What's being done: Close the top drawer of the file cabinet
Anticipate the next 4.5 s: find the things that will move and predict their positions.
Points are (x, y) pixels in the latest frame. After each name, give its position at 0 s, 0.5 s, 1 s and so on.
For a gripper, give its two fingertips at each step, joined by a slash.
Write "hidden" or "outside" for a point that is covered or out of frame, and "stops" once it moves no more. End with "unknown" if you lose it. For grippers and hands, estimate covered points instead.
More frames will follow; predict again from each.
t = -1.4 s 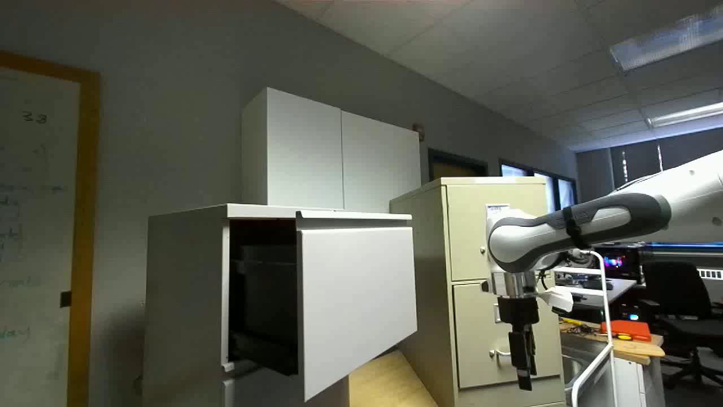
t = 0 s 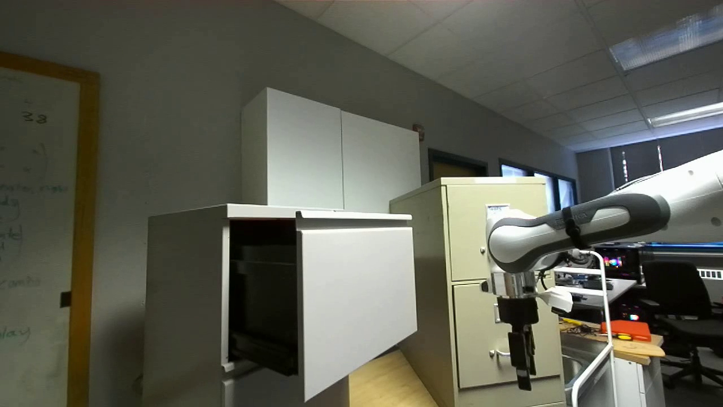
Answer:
white file cabinet drawer: (328, 296) (328, 296) (328, 296) (328, 296) (328, 296) (327, 296) (324, 296) (312, 293) (297, 290) (282, 287)
gripper: (532, 376)/(528, 390) (516, 370)/(512, 385) (478, 351)/(474, 365) (440, 320)/(439, 323) (409, 297)/(408, 298) (386, 289)/(386, 290) (365, 287)/(365, 288) (345, 285)/(344, 286) (320, 282)/(318, 282) (296, 278)/(295, 278)

